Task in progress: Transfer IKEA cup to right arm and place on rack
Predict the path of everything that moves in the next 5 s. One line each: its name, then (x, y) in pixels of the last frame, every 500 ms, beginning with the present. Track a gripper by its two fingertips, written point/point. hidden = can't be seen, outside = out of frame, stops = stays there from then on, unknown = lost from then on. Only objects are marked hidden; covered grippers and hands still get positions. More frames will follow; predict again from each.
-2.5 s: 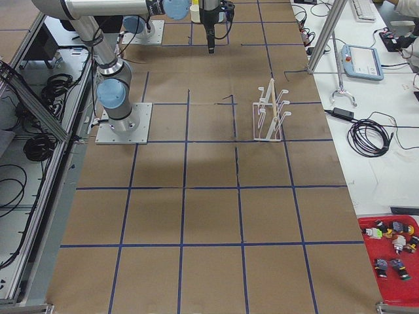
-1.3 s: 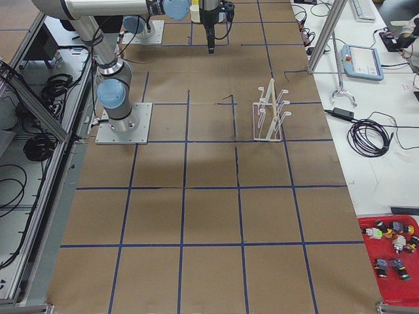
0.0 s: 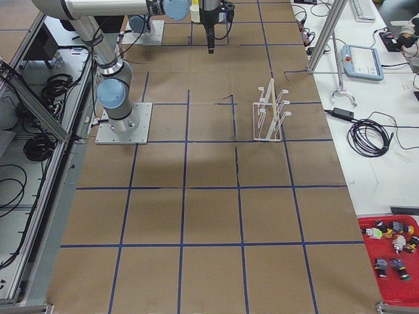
robot's left gripper: outside outside outside (219, 3)/(219, 10) (218, 9)/(218, 16) (218, 10)/(218, 17) (219, 11)/(219, 17) (220, 13)/(220, 13) (223, 3)/(223, 3) outside outside

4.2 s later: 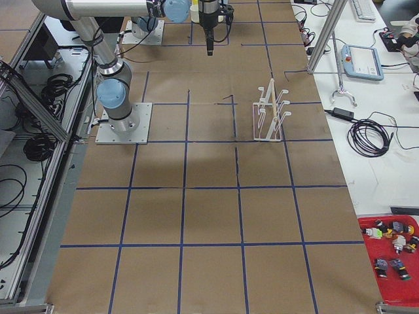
light blue cup: hidden hidden hidden hidden hidden hidden (253, 7) (251, 10) (249, 13) stops
robot's left gripper: outside outside outside outside outside (254, 3)/(253, 3) (248, 7)/(248, 7) (245, 9)/(245, 9) (243, 13)/(243, 13) stops
robot's right gripper: (209, 42)/(210, 55) (209, 42)/(210, 55) (209, 42)/(210, 55) (211, 41)/(212, 54) (230, 38)/(230, 52) (248, 28)/(243, 46) (251, 23)/(242, 41) (250, 22)/(241, 39) (249, 19)/(240, 36) (251, 13)/(242, 30) (255, 12)/(245, 27)

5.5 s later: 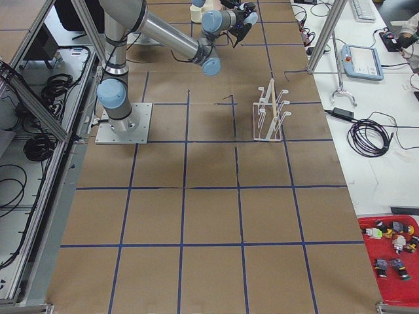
light blue cup: (249, 16) (249, 16) (249, 16) (250, 16) (250, 15) (253, 17) (262, 23) (271, 29) (284, 43) (295, 58) (299, 71)
robot's left gripper: (243, 13)/(242, 13) (243, 13)/(242, 13) (243, 13)/(242, 13) (243, 12)/(242, 12) (246, 11)/(240, 11) (247, 6)/(236, 6) outside outside outside outside outside
robot's right gripper: (256, 12)/(245, 27) (256, 11)/(245, 26) (256, 11)/(246, 26) (256, 12)/(247, 24) (256, 12)/(249, 23) (257, 11)/(249, 23) (264, 13)/(257, 25) (274, 22)/(271, 37) (288, 36)/(289, 50) (299, 51)/(304, 62) (302, 64)/(307, 74)

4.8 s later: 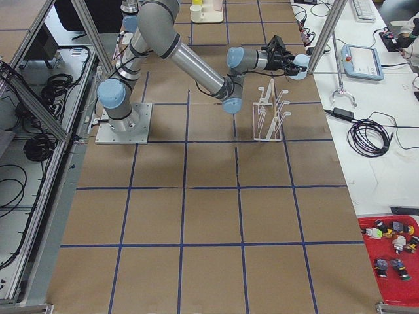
light blue cup: (299, 67) (298, 76) (295, 82) (291, 87) (286, 93) (284, 97) stops
robot's left gripper: outside outside outside outside outside outside outside/(197, 6) (200, 6)/(199, 13) (197, 10)/(196, 16) (197, 11)/(196, 17) (197, 14)/(197, 15)
robot's right gripper: (302, 59)/(307, 69) (301, 69)/(306, 79) (298, 76)/(302, 85) (296, 78)/(299, 88) (294, 79)/(298, 89) (293, 76)/(297, 89) (295, 61)/(301, 74) (286, 27)/(293, 43) (274, 9)/(281, 26) (274, 2)/(275, 22) (276, 1)/(273, 21)

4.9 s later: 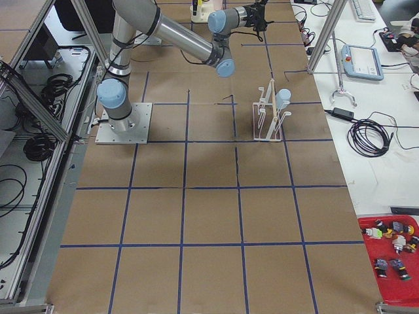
white cup: (196, 13) (200, 6) (202, 1) hidden hidden hidden hidden hidden (250, 5) (250, 7) (251, 9)
robot's left gripper: (197, 14)/(197, 15) (198, 11)/(198, 11) outside outside outside outside outside outside (245, 3)/(245, 3) (244, 12)/(243, 12) (244, 12)/(244, 12)
robot's right gripper: (276, 1)/(273, 21) (277, 2)/(272, 21) (275, 4)/(269, 23) (273, 6)/(266, 24) (271, 6)/(264, 24) (270, 5)/(264, 23) (267, 8)/(261, 25) (262, 17)/(254, 33) stops

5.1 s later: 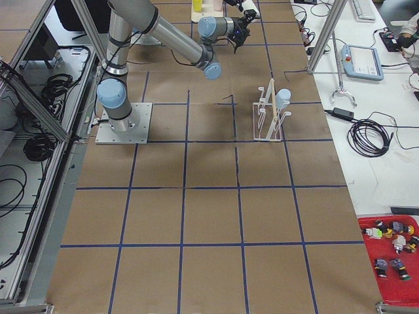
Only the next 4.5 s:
robot's left gripper: (244, 12)/(244, 12) (243, 13)/(243, 13) (243, 13)/(243, 13) (243, 13)/(243, 13) (243, 13)/(243, 13) (244, 13)/(243, 13) (244, 13)/(243, 13) (244, 12)/(243, 12) (248, 11)/(240, 12) outside/(240, 1)
robot's right gripper: (260, 17)/(251, 32) (260, 13)/(251, 28) (258, 12)/(249, 27) (257, 11)/(248, 26) (258, 10)/(249, 25) (258, 10)/(250, 24) stops

